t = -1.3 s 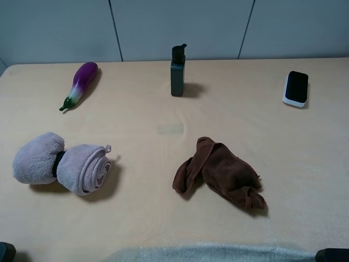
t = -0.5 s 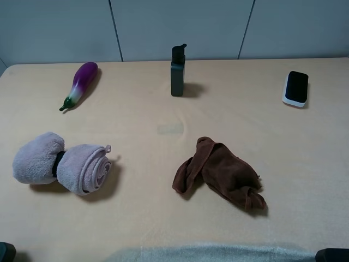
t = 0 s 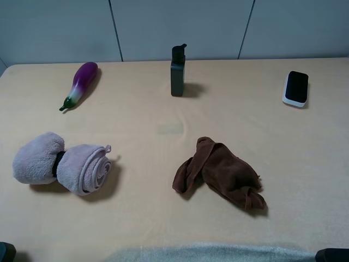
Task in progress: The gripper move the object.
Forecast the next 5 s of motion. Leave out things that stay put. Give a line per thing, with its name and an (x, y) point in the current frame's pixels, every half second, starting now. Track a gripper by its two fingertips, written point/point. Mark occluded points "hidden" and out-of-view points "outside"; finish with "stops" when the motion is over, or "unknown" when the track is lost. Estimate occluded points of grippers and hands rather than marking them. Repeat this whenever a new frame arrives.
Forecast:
black robot gripper: outside outside outside (0, 65)/(14, 69) (10, 61)/(35, 64) (21, 56)/(56, 60) (32, 54)/(76, 58) (47, 68)/(87, 71) (55, 77)/(92, 80) (62, 86)/(97, 89) (67, 90)/(97, 93)

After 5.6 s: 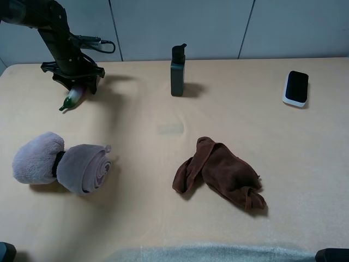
purple toy eggplant: (81, 85) (81, 85) (80, 80) (79, 72) (77, 64) (87, 49) (108, 31) (132, 24) (154, 28) (171, 32) (187, 45)
black robot gripper: (72, 91)/(93, 93) (73, 91)/(91, 93) (73, 85)/(90, 88) (71, 76)/(89, 80) (69, 67)/(89, 71) (78, 52)/(99, 57) (98, 35)/(120, 39) (122, 29)/(144, 32) (144, 31)/(166, 35) (162, 35)/(185, 39) (179, 48)/(200, 52)

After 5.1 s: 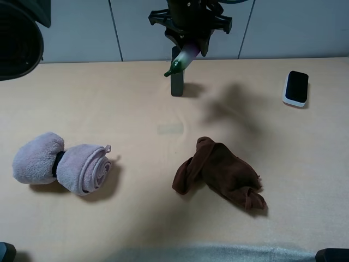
purple toy eggplant: (191, 49) (195, 61) (199, 72) (201, 78) (201, 88) (199, 91) (197, 94) (195, 97) stops
black robot gripper: (183, 51)/(204, 56) (187, 64)/(206, 69) (191, 75)/(210, 81) (193, 81)/(210, 88) (193, 90)/(208, 97) (192, 91)/(209, 99) (191, 91)/(210, 100) (190, 90)/(211, 100) (189, 89)/(212, 100) (188, 88)/(213, 99) (191, 76)/(218, 86)

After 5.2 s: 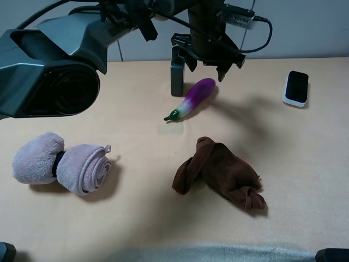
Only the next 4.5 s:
black robot gripper: (193, 71)/(220, 81) (200, 49)/(232, 57) (194, 22)/(230, 30) (159, 7)/(201, 13) (102, 0)/(153, 6) (49, 0)/(108, 16) outside outside outside outside

